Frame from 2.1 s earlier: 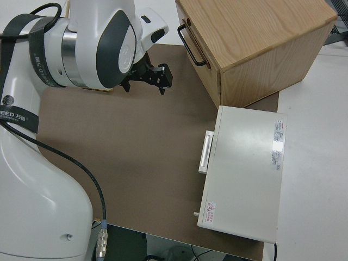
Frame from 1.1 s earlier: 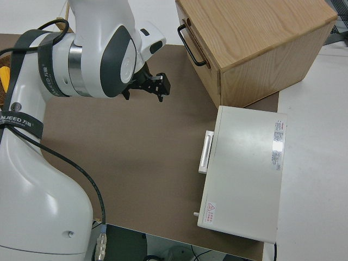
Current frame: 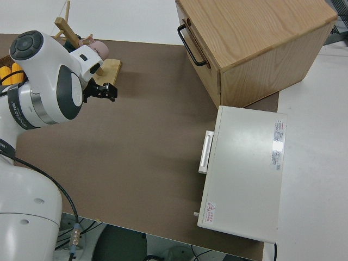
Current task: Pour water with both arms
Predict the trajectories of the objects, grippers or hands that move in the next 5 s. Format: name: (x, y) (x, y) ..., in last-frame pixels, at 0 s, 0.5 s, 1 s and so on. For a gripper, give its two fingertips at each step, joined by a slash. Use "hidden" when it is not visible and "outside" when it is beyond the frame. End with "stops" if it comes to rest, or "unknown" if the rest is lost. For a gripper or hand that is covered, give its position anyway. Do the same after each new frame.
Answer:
pink mug: (96, 50) (96, 50) (96, 50) (96, 50) (96, 50) (96, 50) (96, 50) (96, 50) (97, 50) (100, 49) (105, 50)
robot's right gripper: (113, 99)/(88, 101) (117, 90)/(95, 94) (114, 79)/(92, 84) (112, 66)/(93, 73) (112, 57)/(94, 65) (107, 53)/(93, 59) (103, 54)/(102, 54) (103, 54)/(101, 54) (103, 53)/(102, 53) (106, 51)/(105, 51) (110, 47)/(109, 47)

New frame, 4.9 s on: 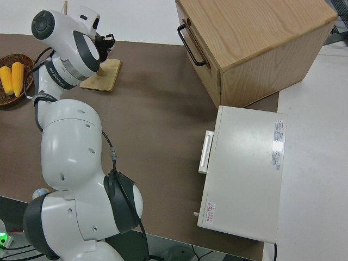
pink mug: (103, 49) (110, 51) (118, 53) (119, 60) (92, 85) (66, 109) (48, 124) (44, 125) (40, 126) stops
robot's right gripper: (110, 48)/(108, 48) (115, 45)/(114, 46) (126, 45)/(125, 46) (133, 58)/(132, 58) (117, 97)/(115, 98) (77, 127)/(76, 126) (51, 138)/(49, 138) (36, 136)/(35, 136) (40, 137)/(39, 136) (43, 137)/(34, 131) (40, 129)/(23, 116)

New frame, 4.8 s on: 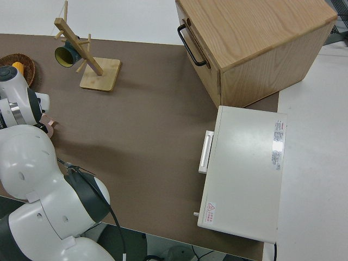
robot's left gripper: outside outside outside outside (5, 141)/outside (7, 144)/outside (8, 147)/outside (9, 149)/outside (12, 149)/(1, 144) (14, 149)/(4, 144) (16, 149)/(6, 143)
robot's right gripper: (42, 134)/(26, 122) (45, 122)/(26, 109) (81, 109)/(57, 101) (151, 93)/(122, 91) (172, 92)/(141, 92) (173, 94)/(141, 93) (171, 94)/(139, 94) (162, 92)/(131, 94) stops

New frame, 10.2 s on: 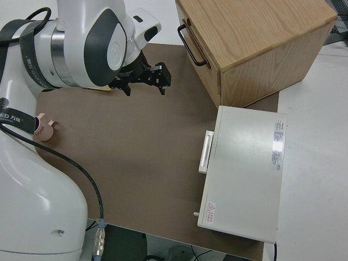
robot's left gripper: (13, 139)/(2, 135) (1, 118)/outside outside outside outside outside outside outside outside outside outside

